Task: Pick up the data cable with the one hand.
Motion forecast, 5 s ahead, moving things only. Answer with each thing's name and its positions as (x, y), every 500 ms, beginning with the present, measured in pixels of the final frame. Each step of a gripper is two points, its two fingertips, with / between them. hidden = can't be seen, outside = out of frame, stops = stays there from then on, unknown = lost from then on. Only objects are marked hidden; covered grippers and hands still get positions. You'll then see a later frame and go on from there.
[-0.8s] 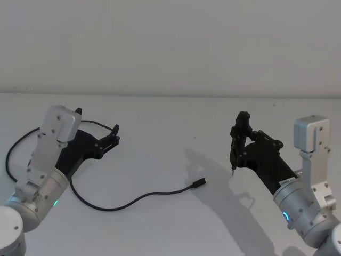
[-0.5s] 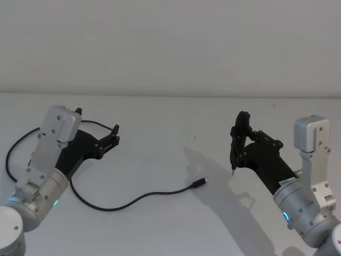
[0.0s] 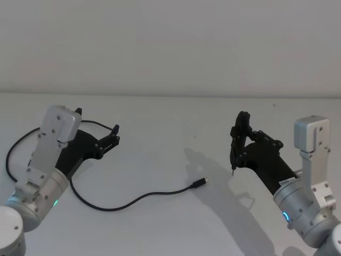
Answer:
robot's left gripper: (80, 110)/(116, 127) (96, 108)/(129, 127) (122, 114)/(151, 135) (147, 128)/(170, 152) (161, 148)/(176, 177) (160, 166)/(170, 198) (158, 173)/(167, 205) (157, 175)/(169, 204) (156, 178)/(168, 206) (156, 180)/(169, 207) (158, 183)/(170, 209)

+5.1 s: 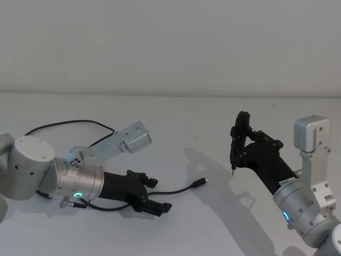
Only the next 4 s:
black data cable: (90, 170) (89, 170) (89, 171) (89, 172) (93, 165) (101, 158) (104, 156) stops
black screwdriver: (238, 140) (239, 139) (239, 138) (239, 138) (247, 109) (251, 92) (249, 91) stops
robot's left gripper: (158, 184)/(170, 208) (162, 191)/(168, 203) (162, 196)/(163, 198) (163, 194)/(164, 195) (171, 177)/(172, 179) (185, 160)/(185, 162) (189, 154)/(190, 157) (190, 153)/(191, 155) (191, 152)/(192, 155)
robot's right gripper: (234, 129)/(243, 126) (234, 129)/(243, 126) (234, 129)/(243, 126) (235, 125)/(245, 122) (244, 95)/(254, 92) (248, 78)/(259, 76) (247, 76)/(257, 74) stops

